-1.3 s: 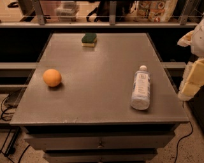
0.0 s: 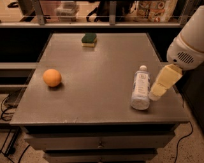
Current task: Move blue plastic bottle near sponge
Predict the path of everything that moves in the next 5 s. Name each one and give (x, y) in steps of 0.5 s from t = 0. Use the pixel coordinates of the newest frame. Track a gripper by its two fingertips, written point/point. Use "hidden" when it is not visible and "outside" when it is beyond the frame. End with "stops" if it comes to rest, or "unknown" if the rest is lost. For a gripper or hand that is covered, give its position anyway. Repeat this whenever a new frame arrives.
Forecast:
clear plastic bottle: (141, 89) (141, 89) (141, 89) (141, 89) (141, 89) (142, 86) (142, 83) (143, 78) (141, 68) (140, 61) (134, 58)
robot gripper: (153, 97)/(175, 48) (147, 95)/(173, 53) (141, 93)/(170, 58) (134, 92)/(167, 65) (128, 93)/(161, 78) (131, 92)/(157, 81) (134, 91)/(153, 83) (137, 88)/(151, 82) (136, 78)/(150, 72) (135, 71)/(149, 65) (129, 67)/(144, 63)

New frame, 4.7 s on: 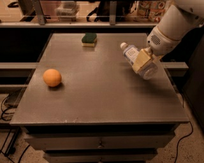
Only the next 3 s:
clear plastic bottle: (139, 61) (131, 57) (122, 51) (112, 45) (105, 40) (104, 41) (103, 46)
robot gripper: (135, 71)/(149, 65) (127, 66)/(141, 62) (117, 59)/(132, 57) (107, 51)/(121, 51) (100, 44)/(115, 46) (98, 41)/(115, 46) (97, 37)/(118, 48)

